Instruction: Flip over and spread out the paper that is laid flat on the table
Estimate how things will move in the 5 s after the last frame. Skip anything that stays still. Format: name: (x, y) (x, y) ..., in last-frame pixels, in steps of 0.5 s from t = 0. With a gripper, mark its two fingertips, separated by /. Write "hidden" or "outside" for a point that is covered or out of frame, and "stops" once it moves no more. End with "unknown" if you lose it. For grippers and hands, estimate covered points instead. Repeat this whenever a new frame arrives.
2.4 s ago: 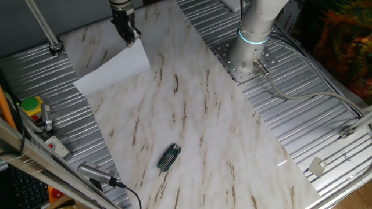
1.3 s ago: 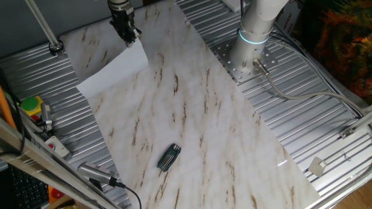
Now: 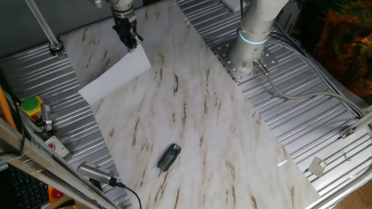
white paper sheet: (116, 75) (116, 78) (115, 82) (115, 85) (116, 87) (117, 87) (114, 84) (106, 73) stops
gripper: (132, 52)/(132, 52) (133, 57)/(133, 57) (135, 61)/(135, 61) (137, 69)/(137, 69) (139, 72)/(139, 72) (141, 72)/(141, 72) stops

